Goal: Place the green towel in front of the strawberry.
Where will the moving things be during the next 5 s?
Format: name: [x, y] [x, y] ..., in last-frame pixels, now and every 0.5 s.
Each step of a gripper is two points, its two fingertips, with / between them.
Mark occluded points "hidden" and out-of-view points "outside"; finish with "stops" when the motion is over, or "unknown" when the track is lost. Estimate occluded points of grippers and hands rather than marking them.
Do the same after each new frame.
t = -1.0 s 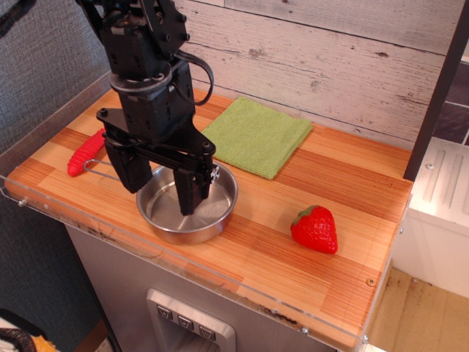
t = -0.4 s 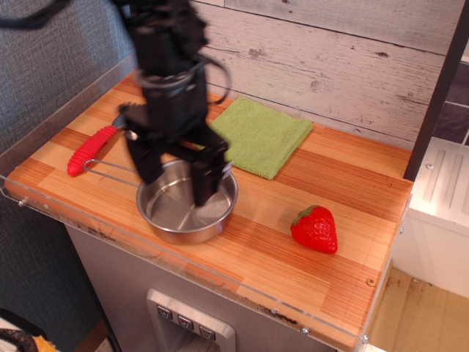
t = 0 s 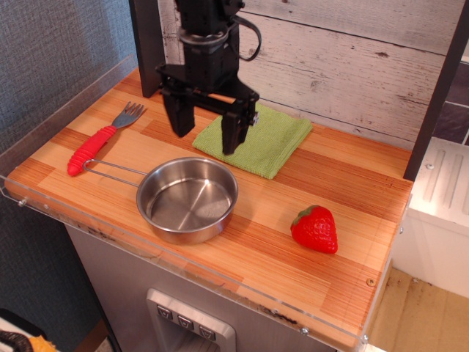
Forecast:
green towel: [255, 136] [256, 136] [263, 134] [274, 137] [297, 147] [328, 158] [354, 170] [359, 180] [350, 182] stops
black robot gripper: [182, 135]/[229, 153] [198, 132]/[241, 145] [215, 133]/[256, 145] [228, 140]/[269, 154] [250, 148]/[292, 164] [280, 161]/[327, 176] [308, 173]/[360, 186] [320, 170]/[378, 187] [327, 139]/[391, 160] [271, 139]/[331, 161] [215, 139]/[270, 163]

